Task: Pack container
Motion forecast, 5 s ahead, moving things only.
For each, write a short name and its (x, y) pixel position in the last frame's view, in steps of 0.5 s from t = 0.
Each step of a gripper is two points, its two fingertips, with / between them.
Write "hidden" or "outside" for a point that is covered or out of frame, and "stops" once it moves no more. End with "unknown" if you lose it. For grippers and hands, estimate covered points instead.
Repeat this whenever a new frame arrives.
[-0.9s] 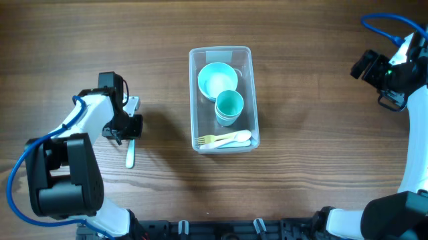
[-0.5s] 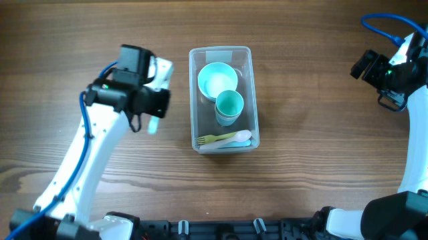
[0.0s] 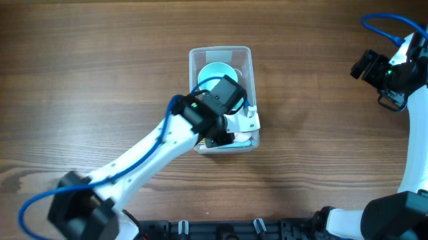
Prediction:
robot's left gripper: (225, 128)/(226, 131) (175, 82)/(206, 110) (47, 116)/(88, 96) (48, 116)/(89, 96) (48, 116)/(89, 96) (48, 116)/(89, 96) (46, 118)/(88, 98) (86, 124)/(126, 116) (107, 142)/(142, 138) (116, 146)/(150, 144) (116, 146)/(150, 144)
robot's right gripper: (354, 68)/(385, 88) (354, 68)/(385, 88) (354, 68)/(385, 88) (349, 74)/(391, 85) (309, 141)/(344, 144) (304, 145)/(337, 147) stops

